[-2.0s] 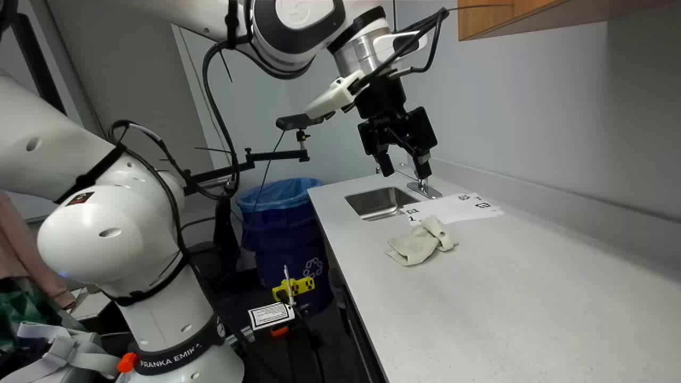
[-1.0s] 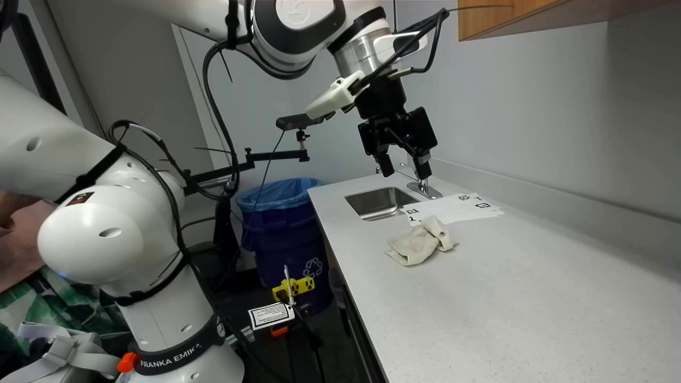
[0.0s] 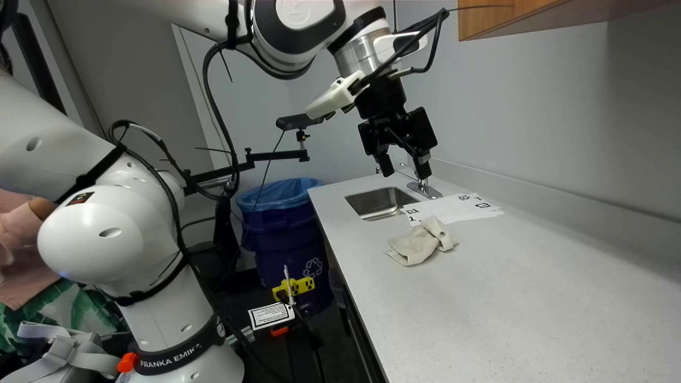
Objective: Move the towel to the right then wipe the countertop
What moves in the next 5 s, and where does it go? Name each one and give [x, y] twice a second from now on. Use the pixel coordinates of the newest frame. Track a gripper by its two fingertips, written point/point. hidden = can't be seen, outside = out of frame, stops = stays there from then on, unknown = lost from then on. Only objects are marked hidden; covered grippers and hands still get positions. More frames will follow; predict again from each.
gripper: [426, 176]/[392, 175] [422, 181]/[389, 179] [407, 195]/[376, 191] [416, 200]/[385, 197] [420, 206]/[390, 204] [417, 217]/[388, 214] [418, 217]/[389, 214] [427, 227]/[398, 223] [432, 234]/[404, 230] [435, 241]/[407, 237] [432, 245]/[413, 242]

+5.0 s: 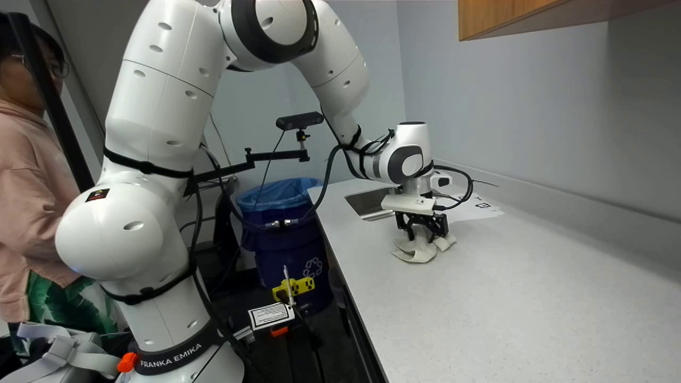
cream cloth towel: [424, 244] [434, 245] [445, 247] [464, 258] [471, 284] stops
gripper: [432, 245]/[413, 242] [431, 245]/[428, 244] [446, 250]/[446, 250] [469, 263]/[469, 263] [476, 281]/[469, 276] [483, 271]/[461, 258] [479, 244]/[453, 232] [473, 242]/[448, 229] [472, 255]/[447, 241] [471, 275]/[447, 259] [481, 285]/[455, 267]

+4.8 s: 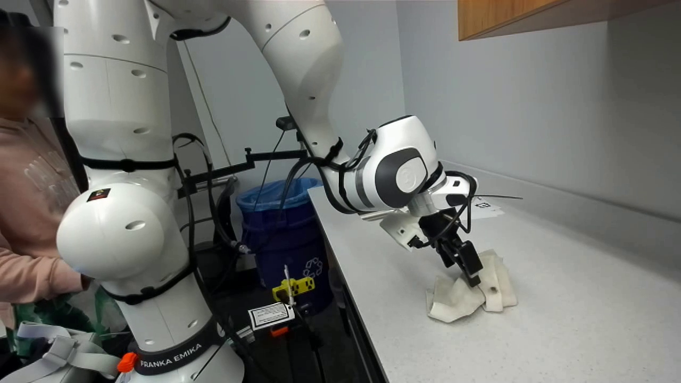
cream cloth towel: [473, 288] [473, 288] [476, 286] [477, 283] [470, 272] [462, 254] [475, 256] [506, 279] [517, 292] [491, 269] [470, 249]
gripper: [474, 282]/[451, 265] [488, 290]/[462, 272] [486, 288]/[473, 279] [486, 279]/[484, 278] [478, 268]/[475, 267] [469, 252]/[467, 251] [482, 255]/[480, 254] [515, 276]/[512, 275] [530, 293]/[527, 291] [500, 269]/[498, 268] [471, 244]/[469, 244]

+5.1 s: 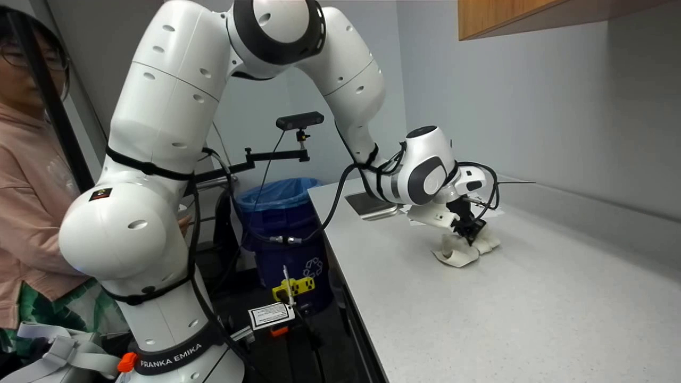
cream cloth towel: [466, 245] [491, 259] [513, 276] [508, 278] [484, 261] [465, 249] [465, 254] [466, 258] [468, 263] [475, 268] [487, 279]
gripper: [472, 244]/[470, 243] [498, 255]/[495, 254] [528, 279]/[525, 278] [514, 272]/[511, 271] [470, 246]/[468, 245] [478, 249]/[475, 249] [510, 276]/[507, 274] [505, 281]/[503, 280] [460, 251]/[458, 250] [454, 247]/[452, 246] [498, 276]/[495, 275]

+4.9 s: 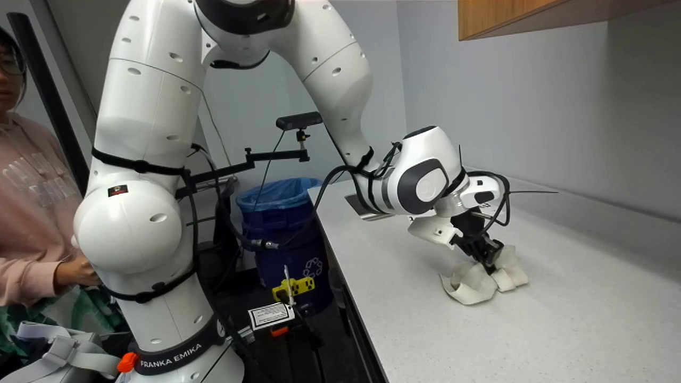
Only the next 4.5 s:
cream cloth towel: [483, 276] [507, 298] [476, 259] [449, 231] [426, 211] [417, 219] [422, 242] [426, 251] stops
gripper: [492, 272]/[489, 271] [515, 294]/[512, 292] [480, 250]/[477, 250] [452, 222]/[450, 221] [433, 204]/[431, 203] [422, 203]/[416, 200] [430, 204]/[411, 196] [432, 198]/[410, 189] [424, 186]/[402, 178] [410, 182]/[391, 174]

